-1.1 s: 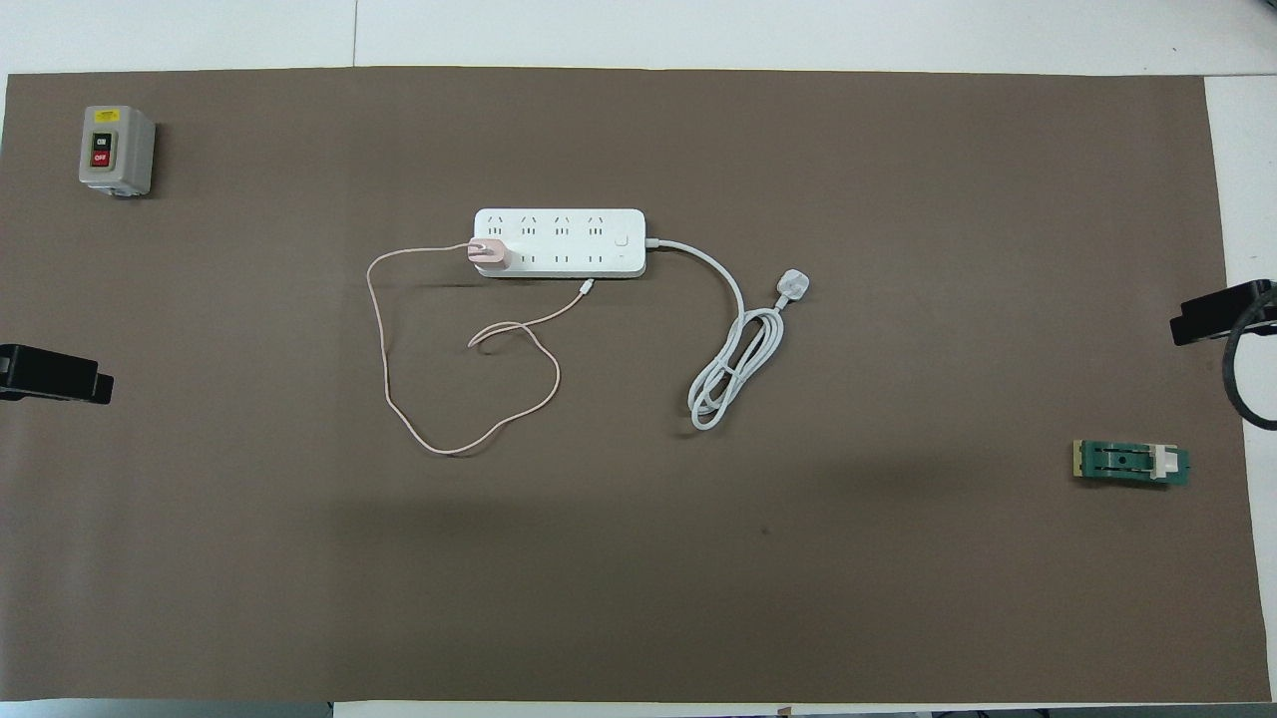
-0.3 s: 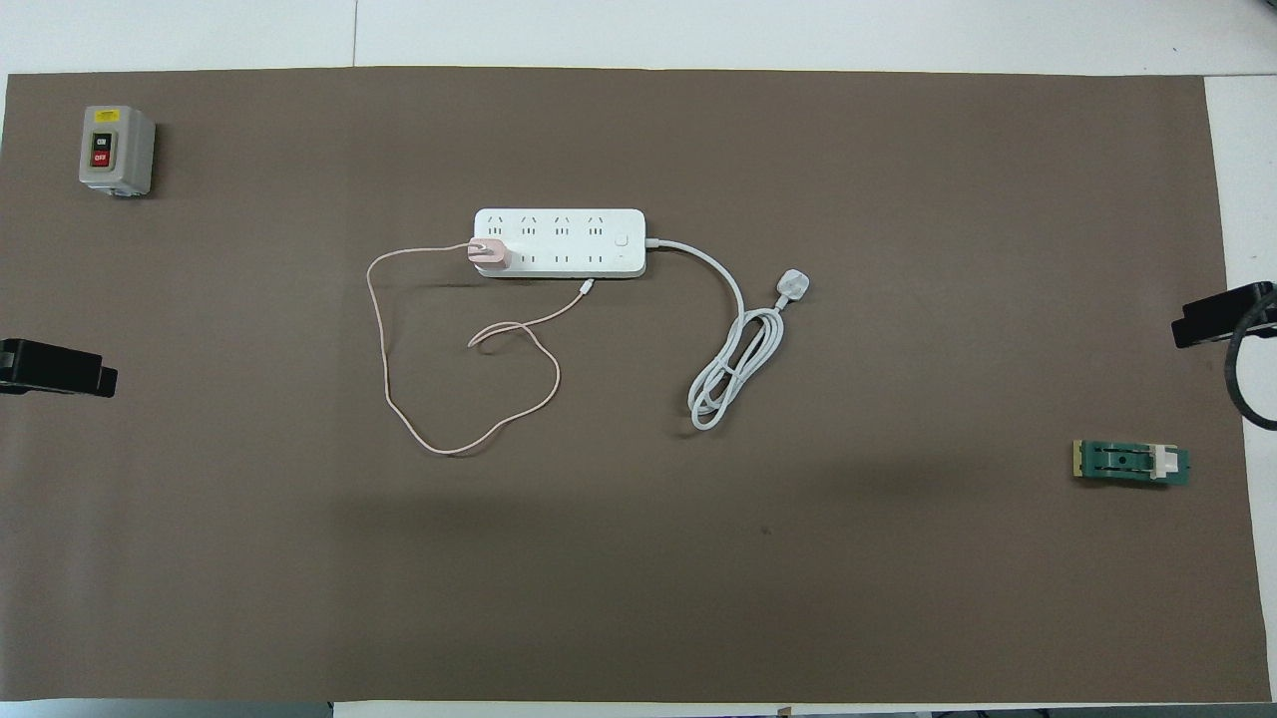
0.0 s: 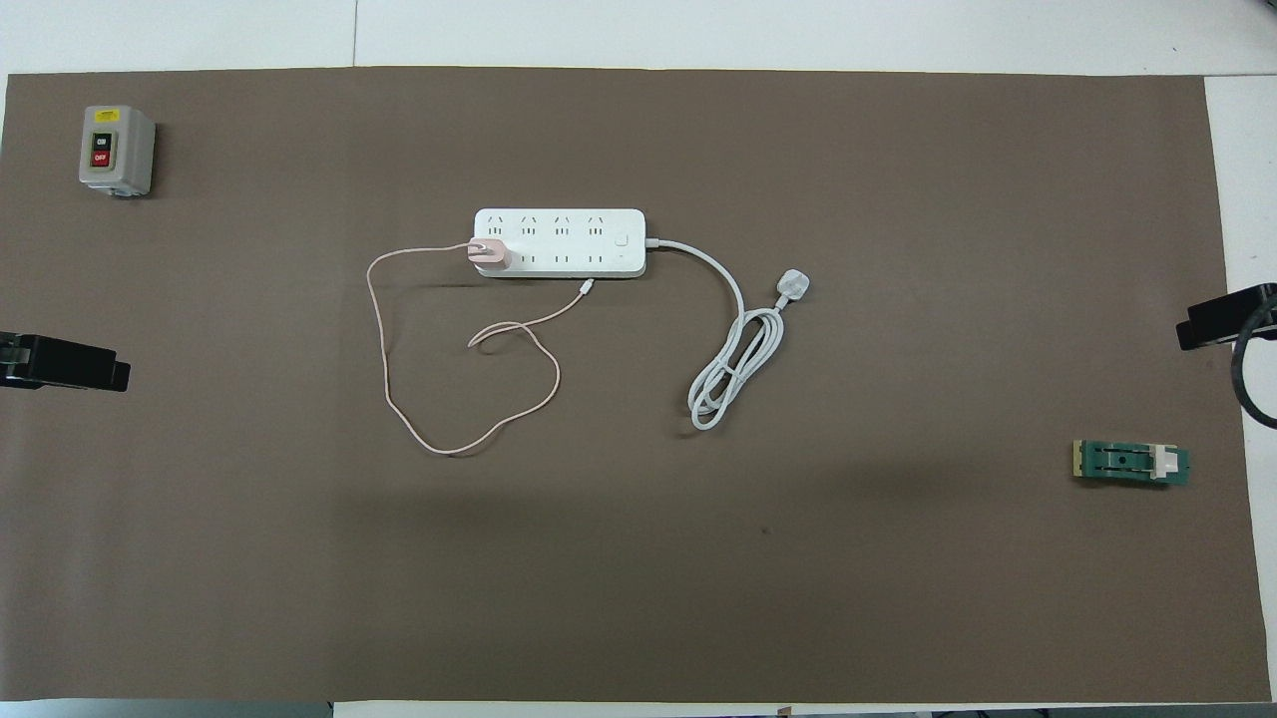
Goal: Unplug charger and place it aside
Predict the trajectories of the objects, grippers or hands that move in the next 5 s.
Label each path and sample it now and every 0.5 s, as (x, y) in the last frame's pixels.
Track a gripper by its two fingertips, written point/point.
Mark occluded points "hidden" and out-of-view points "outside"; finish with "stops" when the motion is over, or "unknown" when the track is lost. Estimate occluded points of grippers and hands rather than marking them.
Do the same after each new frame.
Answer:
robot's left gripper: (114, 376)/(2, 370) (128, 336)/(18, 379) (230, 262)/(176, 354) (374, 218)/(351, 301) (444, 198)/(438, 275) (465, 204)/(461, 278) (477, 217)/(476, 288) (485, 221)/(484, 283) (483, 241)/(482, 264) stops
robot's right gripper: outside/(1189, 335) (1240, 339)/(1138, 330) (971, 326)/(902, 273) (755, 310)/(723, 234) (658, 307)/(642, 236) (625, 270)/(617, 202) (614, 259)/(608, 192) (608, 266)/(602, 200) (599, 272)/(592, 206) stops

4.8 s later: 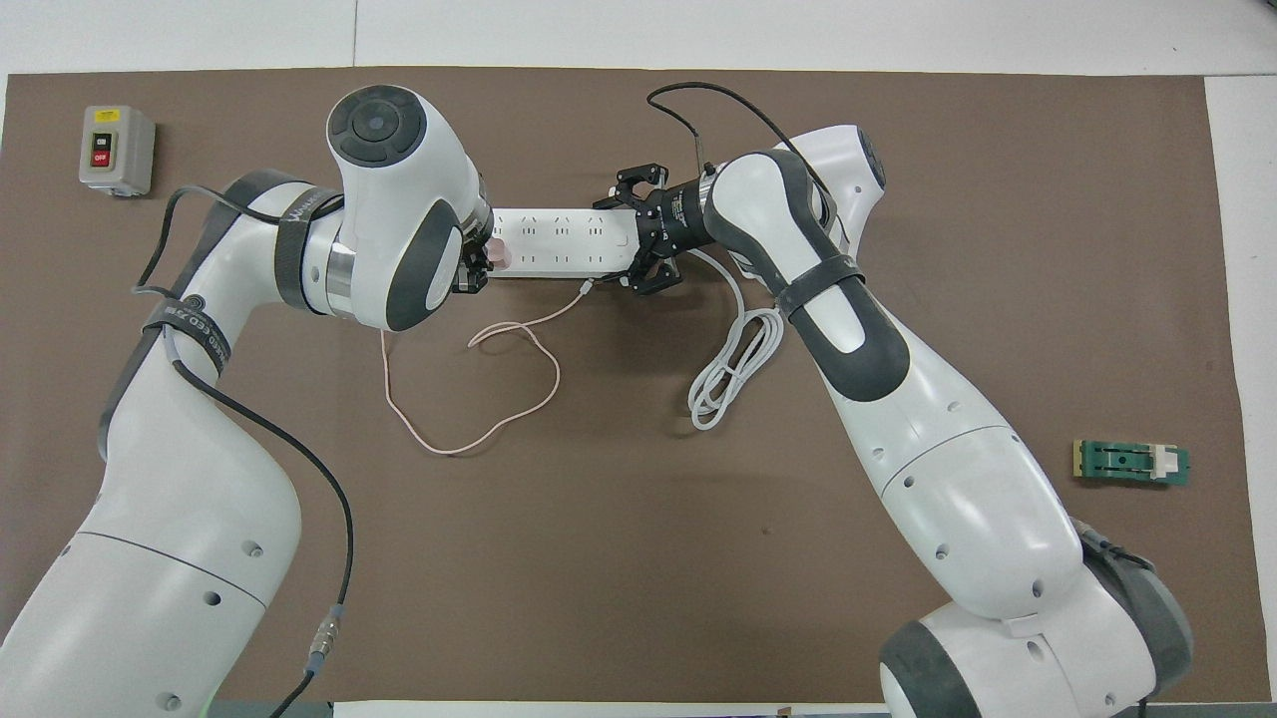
pink charger with cable: (487, 251) (487, 251) (470, 243) (400, 257) (284, 323) (236, 380) (236, 398) (221, 399) stops
robot's left gripper: (483, 241)/(482, 264) (483, 241)/(483, 264) (473, 233)/(472, 256) (423, 234)/(415, 259) (278, 316)/(251, 329) (255, 375)/(230, 378) (251, 390)/(225, 394) (185, 376)/(110, 396) (104, 331)/(16, 353) (58, 310)/outside (154, 326)/(50, 330)
robot's right gripper: (604, 277)/(595, 212) (603, 275)/(594, 212) (603, 275)/(594, 212) (604, 276)/(594, 211) (612, 264)/(604, 196) (710, 256)/(689, 181) (909, 258)/(851, 192) (1068, 234)/(983, 210) (1255, 219)/(1153, 225) outside/(1240, 324) outside/(1233, 323)

